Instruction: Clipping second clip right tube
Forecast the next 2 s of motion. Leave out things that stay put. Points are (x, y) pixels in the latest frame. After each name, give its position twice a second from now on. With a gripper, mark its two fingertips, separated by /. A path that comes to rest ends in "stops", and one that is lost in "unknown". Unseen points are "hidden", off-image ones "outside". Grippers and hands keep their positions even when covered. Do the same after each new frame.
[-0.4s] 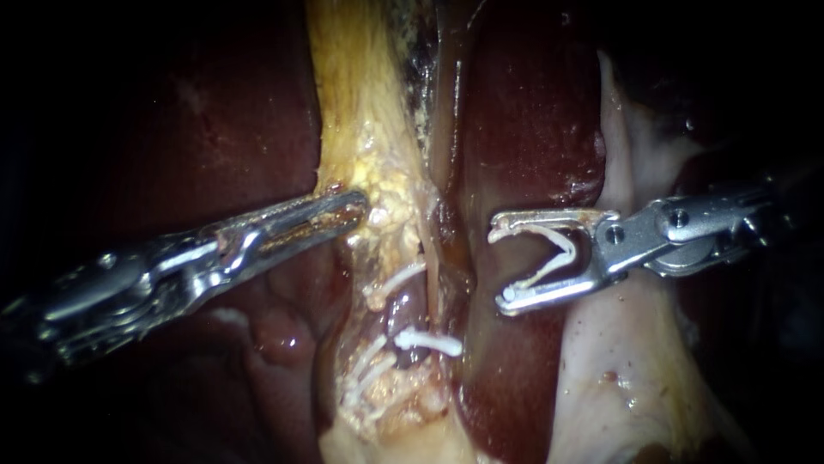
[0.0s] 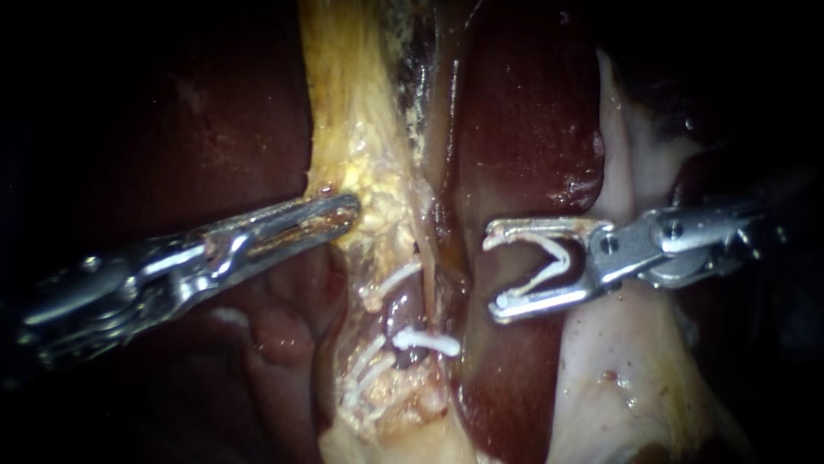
white surgical clip: (532, 267) (469, 324) (430, 324) (420, 329) (413, 333)
yellowish gallbladder: (359, 125) (324, 131) stops
left forceps gripper: (357, 201)/(354, 217) (308, 208)/(304, 227) (309, 214)/(305, 233) stops
right clip applier gripper: (487, 231)/(493, 313) (427, 293)/(436, 367) (390, 294)/(395, 362) (383, 316)/(386, 353) (379, 329)/(380, 347)

